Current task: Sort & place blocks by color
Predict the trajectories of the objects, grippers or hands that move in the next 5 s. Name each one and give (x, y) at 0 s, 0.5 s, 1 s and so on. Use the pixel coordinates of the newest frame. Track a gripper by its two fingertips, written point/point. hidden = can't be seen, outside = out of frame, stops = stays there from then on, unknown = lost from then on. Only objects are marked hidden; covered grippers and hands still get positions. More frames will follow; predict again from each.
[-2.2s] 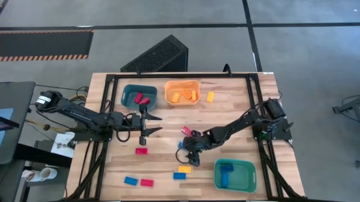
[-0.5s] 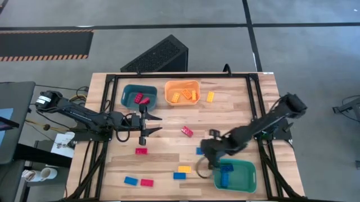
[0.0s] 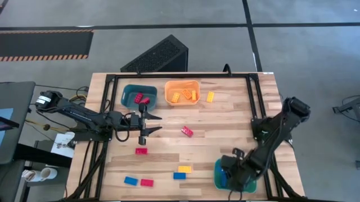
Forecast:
red block: (141, 151) (141, 151) (141, 151) (141, 151) (141, 151) (142, 151) (144, 142) (146, 125) (147, 91) (148, 90) (140, 101)
robot's left gripper: (162, 119)/(162, 126) (162, 122)/(162, 130) (160, 131)/(160, 138) (152, 134)/(152, 141) (151, 142)/(151, 151) (144, 145)/(144, 156) (143, 146)/(143, 153) (148, 122)/(149, 125) (147, 88)/(149, 91) (149, 87)/(154, 92) (152, 84)/(157, 89)
robot's right gripper: (225, 174)/(227, 168) (224, 173)/(228, 162) (210, 157)/(213, 144) (199, 144)/(199, 132) (194, 128)/(195, 117) (193, 132)/(192, 121) (194, 132)/(192, 121) (193, 129)/(193, 118) (193, 129)/(193, 118) (193, 126)/(193, 116) (202, 103)/(209, 99)

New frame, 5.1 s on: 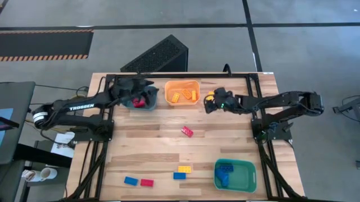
yellow block: (210, 97) (210, 97) hidden hidden hidden (194, 86) (189, 90) (186, 96) (183, 96) stops
robot's left gripper: (154, 83)/(159, 89) (156, 94)/(159, 100) (155, 98)/(158, 104) (155, 98)/(158, 105) (155, 98)/(158, 105) (155, 98)/(158, 105) (155, 98)/(158, 105) (155, 98)/(158, 105) (156, 99)/(158, 106) (157, 101)/(159, 108) (159, 106)/(159, 114)
robot's right gripper: (205, 100)/(212, 97) (207, 95)/(216, 93) (204, 95)/(212, 94) (207, 99)/(215, 98) (209, 96)/(213, 94) (189, 89)/(192, 87) (186, 90)/(192, 88) (185, 92)/(192, 88) (182, 113)/(187, 105) (185, 128)/(189, 119) (186, 132)/(190, 124)

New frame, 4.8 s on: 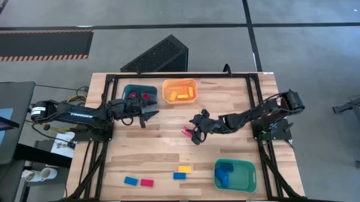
red block: (187, 131) (187, 131) (187, 131) (187, 131) (188, 132) (182, 131) (172, 130) (170, 130) (167, 127) (160, 115) (154, 103)
robot's left gripper: (158, 103)/(159, 110) (159, 114)/(159, 122) (159, 119)/(159, 128) (159, 120)/(159, 128) (159, 120)/(159, 128) (159, 121)/(159, 130) (159, 123)/(158, 132) (165, 123)/(164, 136) (172, 127)/(171, 138) (171, 129)/(171, 132) (153, 100)/(155, 103)
robot's right gripper: (186, 130)/(189, 122) (187, 135)/(191, 126) (186, 140)/(190, 132) (186, 133)/(191, 126) (187, 136)/(192, 129) (182, 135)/(184, 131) (170, 133)/(172, 129) (170, 134)/(171, 129) (170, 136)/(171, 131) (171, 142)/(173, 132) (179, 149)/(181, 139)

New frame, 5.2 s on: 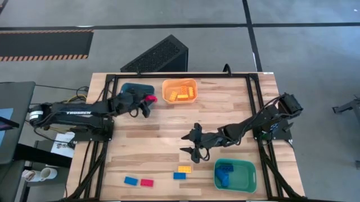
red block: (151, 99) (142, 97) stops
yellow block: (184, 169) (184, 169) (184, 169) (184, 169) (184, 169) (183, 156) (180, 134) (179, 115) (181, 104) (182, 94) (183, 92)
robot's left gripper: (152, 96)/(154, 99) (141, 95)/(145, 98) (152, 97)/(155, 105) (156, 118)/(156, 126) (162, 125)/(162, 133) (162, 125)/(162, 133) (162, 125)/(162, 133) (162, 125)/(162, 133) (162, 125)/(162, 133) (162, 128)/(161, 136) (159, 149)/(157, 157)
robot's right gripper: (180, 149)/(182, 139) (180, 149)/(182, 139) (183, 158)/(184, 147) (187, 172)/(187, 161) (189, 178)/(189, 166) (189, 168)/(189, 163) (187, 154)/(188, 147) (182, 116)/(184, 111) (185, 99)/(189, 94) (184, 108)/(188, 101) (187, 135)/(189, 124)

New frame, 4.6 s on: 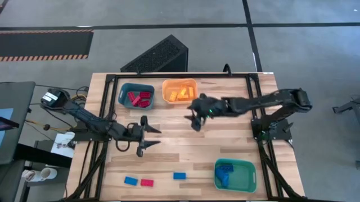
blue block: (131, 181) hidden hidden hidden hidden (131, 181) (136, 170) (143, 156) (154, 135) (165, 128) (175, 128)
robot's left gripper: (162, 132)/(161, 141) (156, 153)/(154, 162) (142, 175)/(140, 183) (138, 178)/(137, 189) (129, 175)/(127, 186) (131, 175)/(128, 186) (130, 177)/(128, 183) (142, 155)/(142, 159) (155, 133)/(155, 137) (167, 128)/(166, 132) (182, 131)/(181, 135)
robot's right gripper: (184, 115)/(187, 107) (187, 137)/(189, 127) (189, 143)/(191, 132) (190, 146)/(191, 135) (191, 148)/(193, 136) (190, 144)/(192, 133) (190, 144)/(192, 132) (188, 145)/(190, 133) (187, 137)/(188, 127) (185, 127)/(187, 117) (185, 132)/(186, 117)

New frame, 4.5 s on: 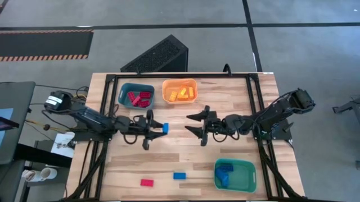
blue block: (165, 128) (175, 128) (184, 129) (197, 138) (214, 160) (221, 170) stops
robot's left gripper: (167, 128)/(166, 132) (182, 131)/(181, 135) (191, 133)/(190, 137) (191, 132)/(190, 140) (186, 150)/(182, 161) (185, 154)/(181, 165) (183, 155)/(180, 166) (170, 150)/(168, 161) (162, 144)/(161, 157) stops
robot's right gripper: (185, 127)/(187, 117) (185, 132)/(186, 117) (185, 135)/(186, 121) (187, 133)/(188, 128) (210, 164)/(209, 158) (219, 176)/(219, 170) (220, 178)/(220, 169) (200, 172)/(199, 163) (185, 178)/(183, 169) (181, 181)/(180, 172) (183, 174)/(183, 169)

